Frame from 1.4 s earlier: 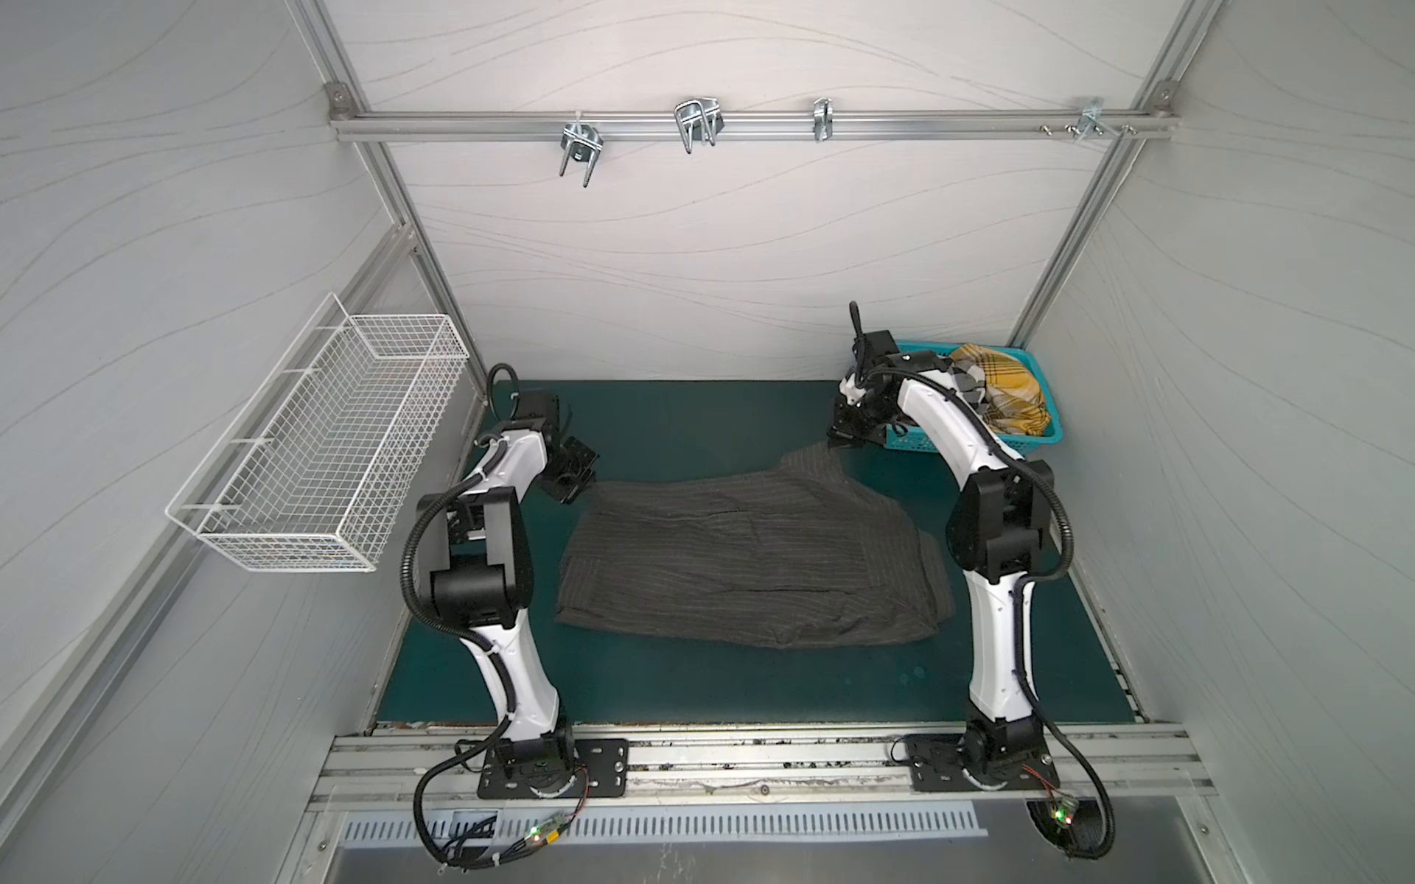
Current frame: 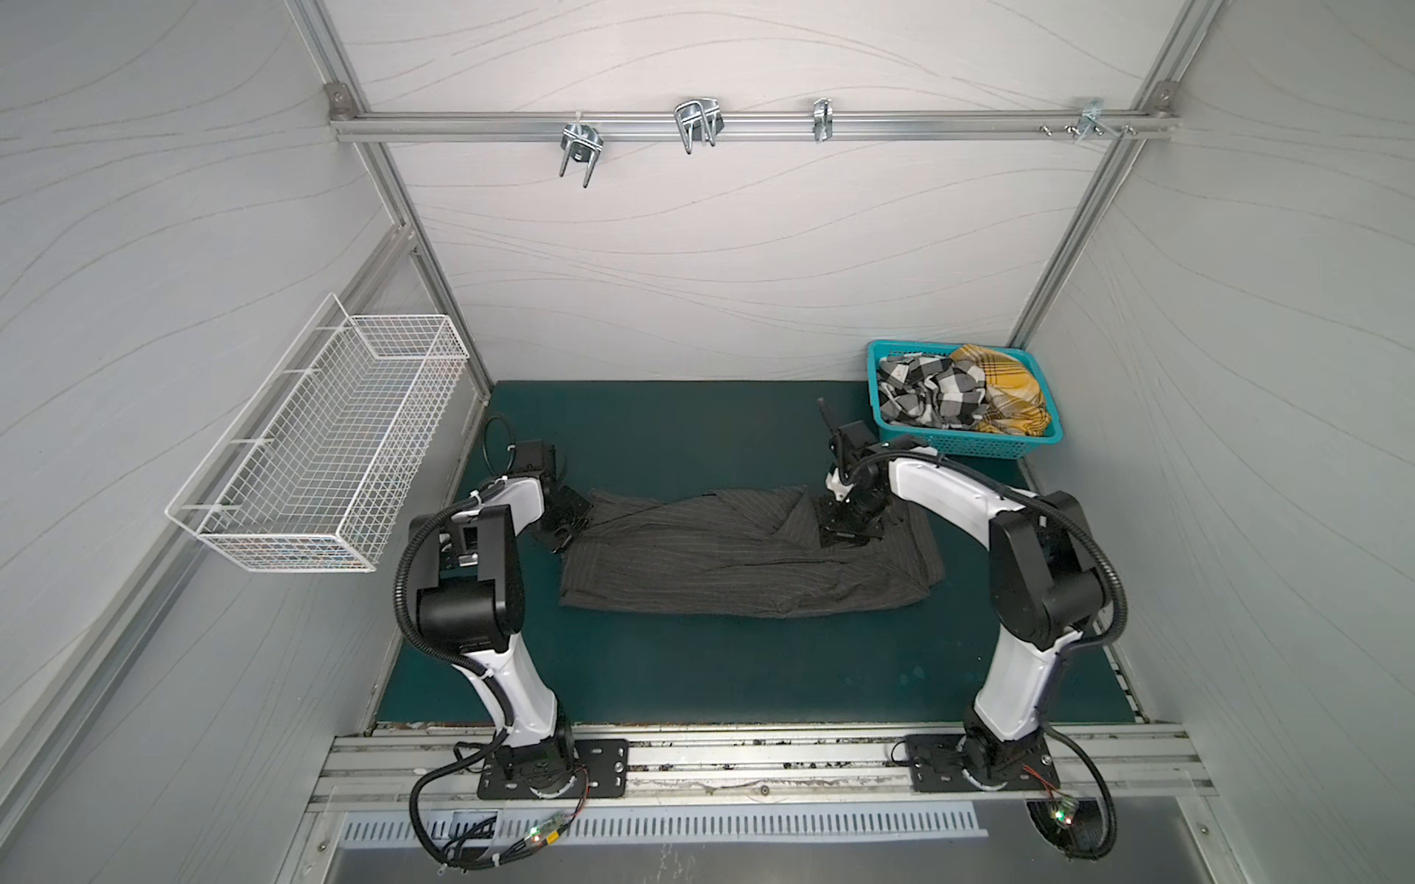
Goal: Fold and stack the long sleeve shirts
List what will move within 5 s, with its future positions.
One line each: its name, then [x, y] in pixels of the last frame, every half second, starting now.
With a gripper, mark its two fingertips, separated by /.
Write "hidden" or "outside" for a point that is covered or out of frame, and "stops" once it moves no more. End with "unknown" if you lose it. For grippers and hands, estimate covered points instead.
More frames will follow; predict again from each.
left gripper: [568, 544]/[584, 528] [584, 544]/[601, 529] [600, 544]/[619, 530] [601, 546]/[621, 533] [596, 549]/[616, 536] [593, 552]/[615, 537] [590, 548]/[612, 533] [590, 548]/[612, 533] [590, 539]/[615, 520] [609, 529]/[636, 510] [704, 512]/[732, 507]
right gripper: [827, 541]/[851, 544] [813, 519]/[832, 522] [799, 497]/[812, 499] [811, 464]/[822, 466] [812, 472]/[823, 475] [781, 537]/[792, 541] [776, 482]/[809, 491] [803, 477]/[818, 482] [771, 544]/[785, 549] [756, 587]/[771, 594] [811, 540]/[834, 546]

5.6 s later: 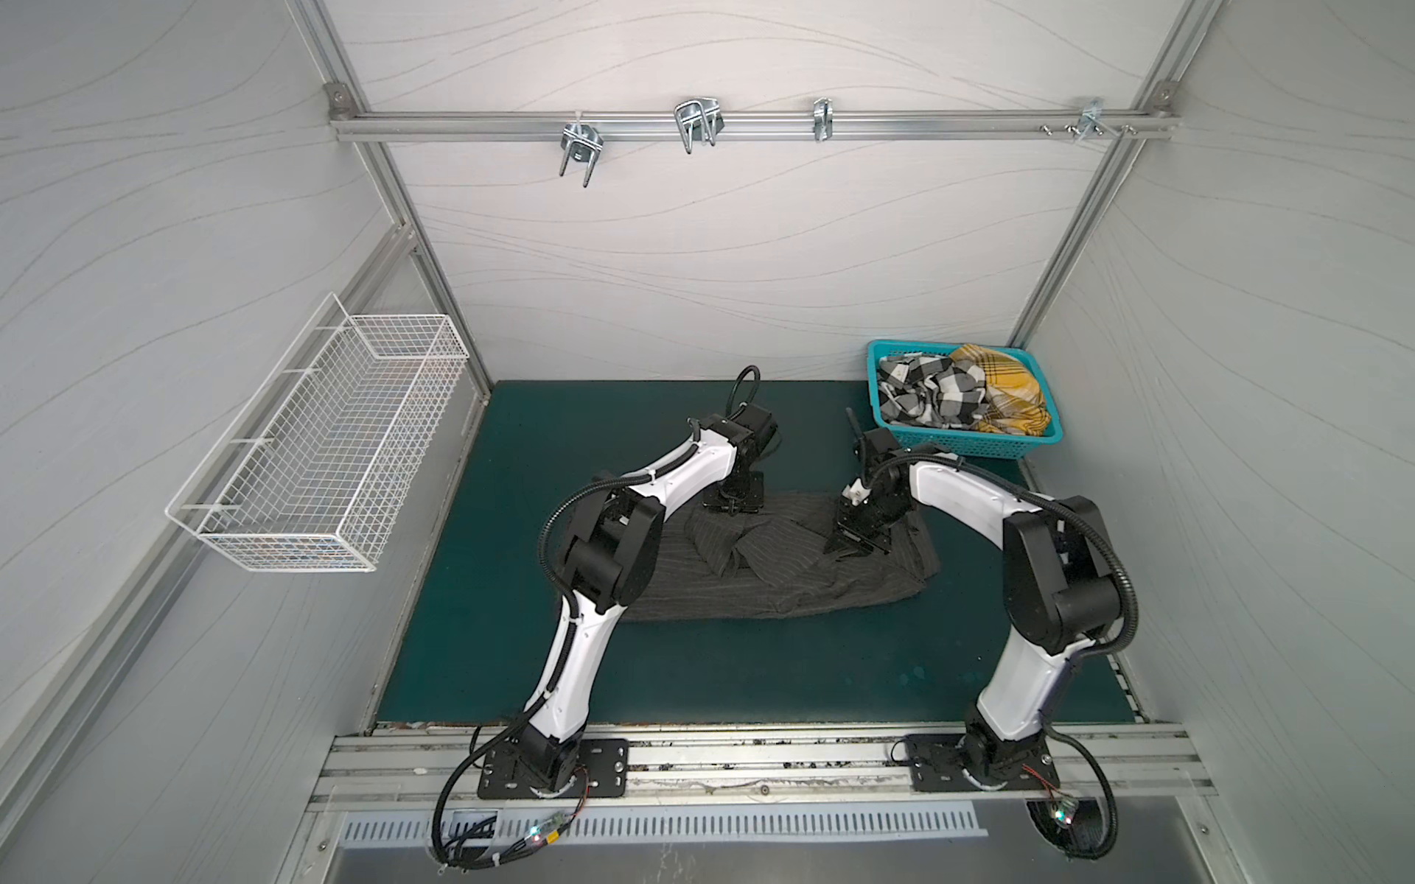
dark gray pinstriped shirt: [747, 559] [749, 554] [750, 550] [752, 545] [751, 540] [750, 535] [750, 530] [750, 530] [750, 539] [743, 549] [744, 554]
left gripper: [727, 513]/[745, 513] [738, 475]/[751, 477] [749, 437]/[756, 442] [754, 403]/[757, 409] [734, 383]/[737, 389] [713, 363]/[717, 370] [696, 347]/[700, 353] [692, 345]/[696, 351] [685, 356]/[690, 362] [640, 417]/[644, 424] [615, 469]/[621, 472]
right gripper: [827, 548]/[853, 555] [827, 508]/[853, 521] [827, 468]/[852, 487] [829, 440]/[853, 465] [837, 465]/[862, 491] [845, 490]/[871, 516] [850, 509]/[876, 536] [845, 504]/[869, 533] [853, 513]/[871, 522] [872, 519]/[888, 526] [879, 513]/[892, 522]

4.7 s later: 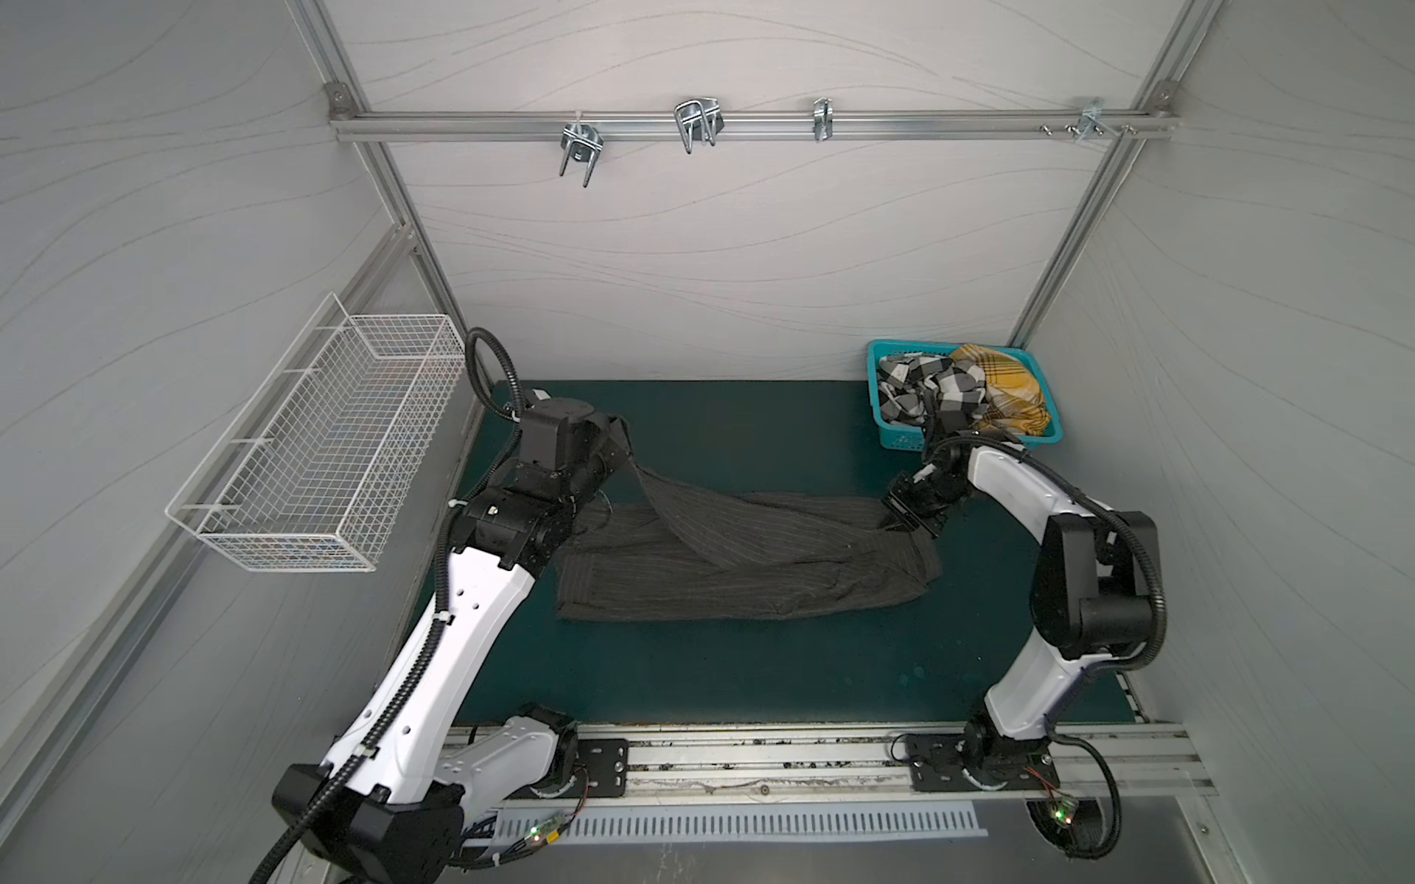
left gripper: [621, 442]/[626, 449] [610, 487]/[617, 488] [597, 526]/[607, 519] [577, 523]/[594, 505] [587, 536]/[602, 523] [627, 582]/[640, 575] [652, 541]/[679, 522] [684, 596]/[703, 586] [695, 560]/[719, 547] [698, 582]/[718, 571] [707, 590]/[725, 581]
right gripper: [880, 522]/[895, 528] [878, 508]/[891, 517] [874, 497]/[888, 508] [868, 510]/[896, 521] [859, 558]/[878, 562] [823, 497]/[834, 501] [800, 524]/[814, 526] [786, 485]/[800, 489] [794, 490]/[809, 493] [787, 518]/[801, 522] [784, 516]/[799, 519]

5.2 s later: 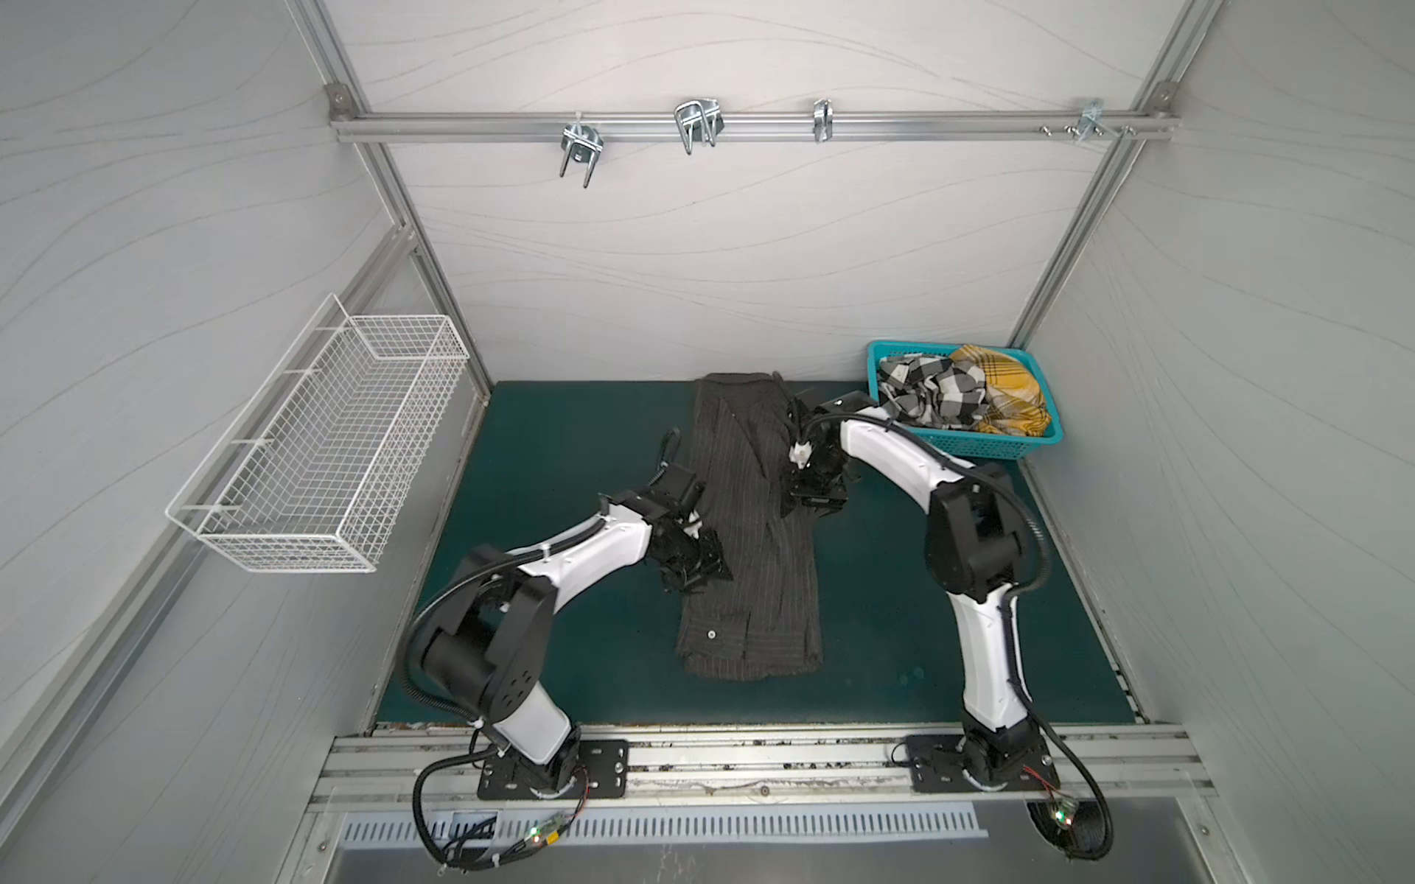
dark gray pinstriped shirt: [750, 530] [750, 530] [750, 530] [750, 530] [750, 530] [752, 530] [752, 530] [752, 528] [753, 515] [753, 489] [752, 463]
left gripper: [712, 586]/[730, 577] [650, 557]/[679, 535] [648, 617]/[674, 592] [657, 641]/[685, 612] [677, 651]/[698, 627] [681, 652]/[701, 630] [689, 648]/[697, 640] [689, 638]/[696, 631] [699, 601]/[706, 594] [700, 536]/[712, 526] [685, 463]/[708, 440]
right gripper: [785, 511]/[800, 513] [803, 473]/[820, 475] [794, 493]/[814, 495] [829, 577]/[862, 586] [819, 624]/[848, 642] [810, 632]/[836, 649] [809, 640]/[817, 648] [814, 631]/[821, 635] [815, 591]/[822, 595] [815, 518]/[828, 529] [812, 435]/[839, 460]

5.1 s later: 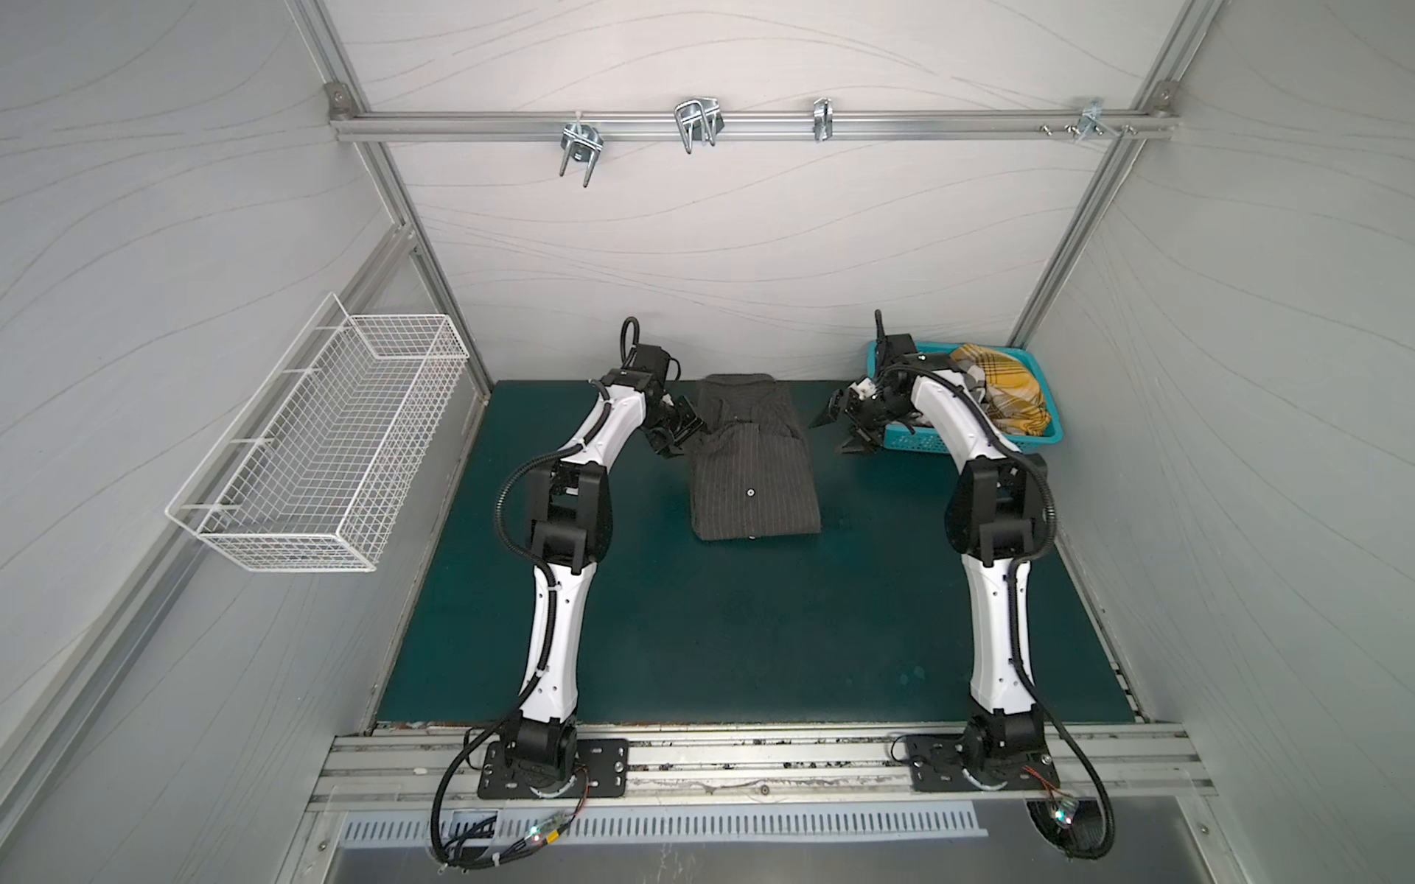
dark gray pinstriped shirt: [752, 460] [751, 464] [746, 499] [738, 550] stops
left gripper: [683, 453]/[707, 429] [705, 485]/[727, 469] [696, 537]/[712, 524] [682, 546]/[702, 532] [683, 513]/[705, 499] [680, 518]/[704, 502] [681, 537]/[702, 525] [672, 522]/[695, 505] [690, 562]/[712, 548] [689, 600]/[707, 589] [688, 580]/[707, 569]
right gripper: [811, 424]/[840, 451] [789, 482]/[811, 491] [794, 544]/[806, 550] [781, 570]/[794, 575] [737, 533]/[752, 536] [733, 536]/[747, 539] [729, 533]/[747, 538] [736, 536]/[761, 541] [769, 552]/[789, 553] [784, 549]/[799, 554] [782, 534]/[795, 538]

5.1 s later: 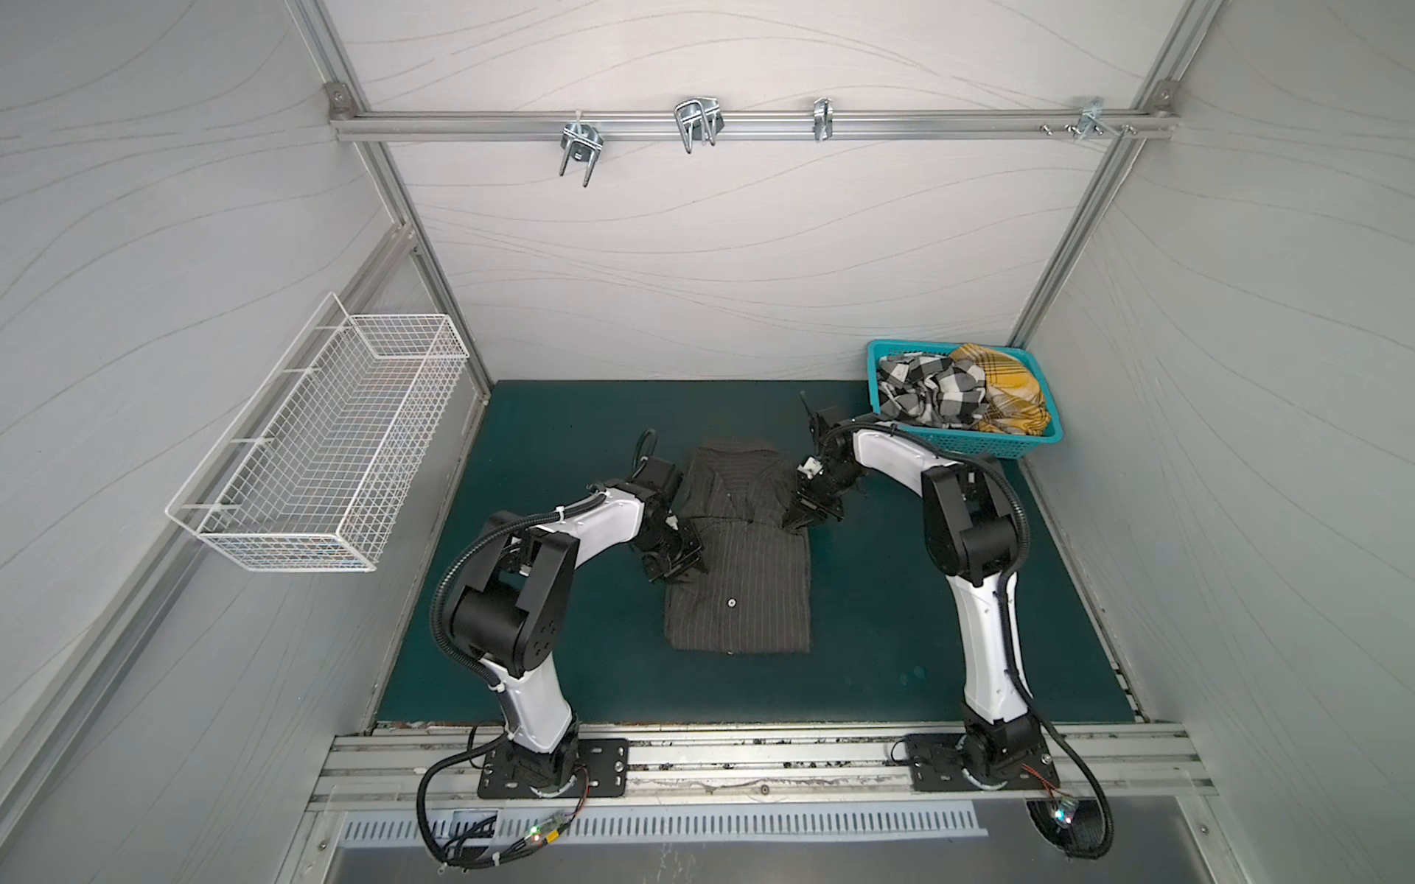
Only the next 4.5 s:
left gripper: [688, 579]/[707, 568] [685, 589]/[706, 576] [679, 613]/[701, 602] [662, 625]/[687, 611] [647, 613]/[676, 589] [644, 642]/[673, 615] [652, 654]/[680, 629] [661, 653]/[687, 632] [665, 649]/[683, 635] [670, 645]/[679, 639]
right gripper: [783, 526]/[796, 530] [791, 576]/[804, 580] [794, 617]/[807, 621] [795, 618]/[821, 625] [798, 603]/[841, 615] [794, 624]/[831, 640] [792, 635]/[821, 652] [790, 639]/[815, 653] [790, 640]/[809, 650] [794, 643]/[803, 648]

